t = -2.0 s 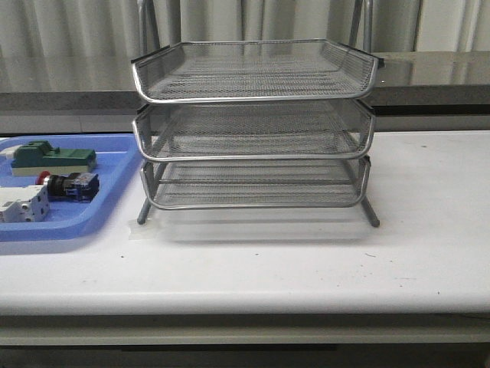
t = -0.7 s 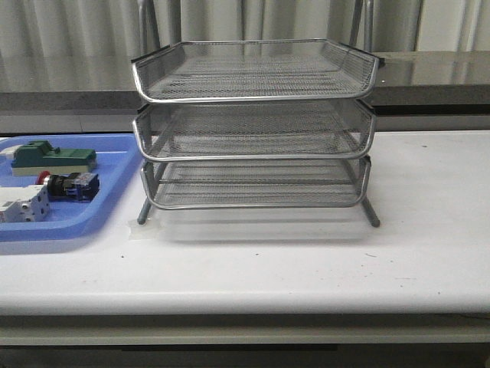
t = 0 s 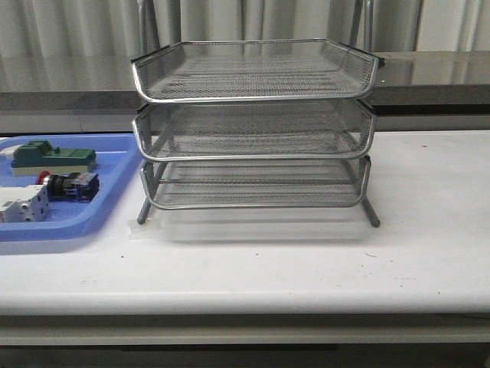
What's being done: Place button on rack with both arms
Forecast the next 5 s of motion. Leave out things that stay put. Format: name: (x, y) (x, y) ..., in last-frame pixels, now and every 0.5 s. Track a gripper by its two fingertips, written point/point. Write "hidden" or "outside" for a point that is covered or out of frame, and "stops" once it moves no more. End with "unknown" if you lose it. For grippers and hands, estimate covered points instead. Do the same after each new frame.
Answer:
middle silver mesh tray: (254, 130) (254, 130) (254, 130) (254, 130) (254, 130) (252, 130) (252, 142) (254, 163) (255, 164) stops
robot's right gripper: outside outside (408, 88)/(437, 120) (368, 132)/(391, 160) (345, 126)/(365, 152) (346, 146)/(352, 153) (346, 169)/(352, 176) (385, 215)/(392, 224) (384, 218)/(411, 247) (412, 203)/(456, 238) outside

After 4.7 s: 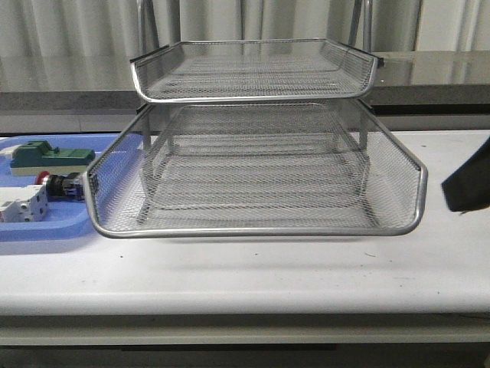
robot's left gripper: outside outside outside outside outside outside outside outside outside outside outside/(10, 51)
robot's right gripper: (456, 204)/outside outside outside stops

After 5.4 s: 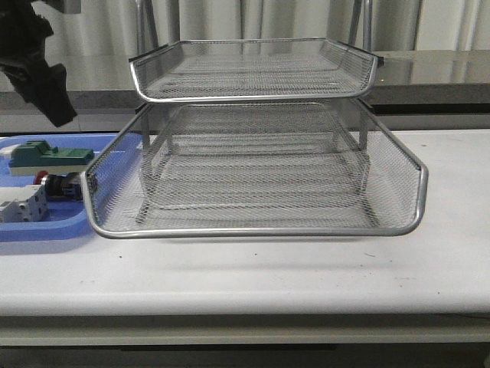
red-capped push button: (67, 186) (67, 186) (67, 186) (66, 186) (63, 163) (59, 124) (38, 70) (101, 35) (206, 115) (232, 145) (238, 157)
robot's left gripper: (42, 99)/(62, 119) (56, 152)/(68, 173) (68, 169)/(79, 191) (72, 189)/(81, 210) (78, 170)/(82, 180) (72, 129)/(78, 137) (45, 66)/(53, 74) (107, 13)/(114, 22) (237, 110)/(245, 124) (267, 141)/(278, 159) (266, 136)/(281, 160)

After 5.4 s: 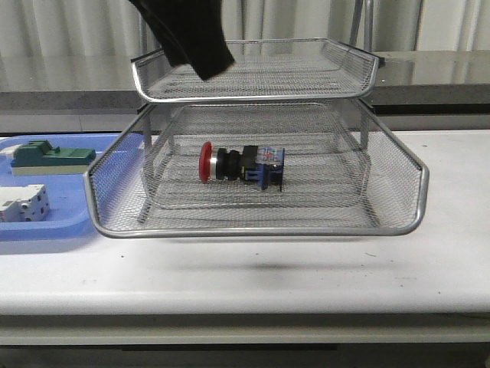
middle silver mesh tray: (255, 167) (255, 167) (255, 167) (255, 167) (255, 167) (255, 167) (255, 167) (255, 167) (255, 166) (255, 161) (256, 157)
red-capped push button: (242, 165) (242, 165) (242, 165) (242, 165) (242, 165) (242, 165) (242, 165) (242, 165) (242, 163) (244, 158) (245, 153)
robot's left gripper: (206, 55)/(226, 69) outside outside outside outside outside outside stops
robot's right gripper: outside outside outside outside outside outside outside outside (338, 220)/(338, 220) (292, 286)/(292, 286) (305, 250)/(305, 250)

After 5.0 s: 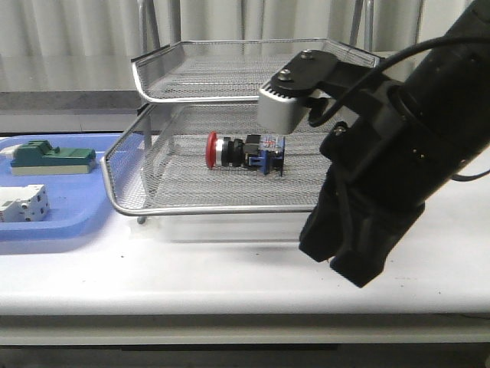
middle silver mesh tray: (256, 156) (255, 141) (255, 135) stops
red-capped push button: (245, 153) (245, 134) (245, 127) stops
robot's right gripper: (309, 249)/(309, 249) (317, 194)/(317, 194) (314, 193)/(314, 193) (422, 117)/(422, 117) outside outside outside outside outside outside outside

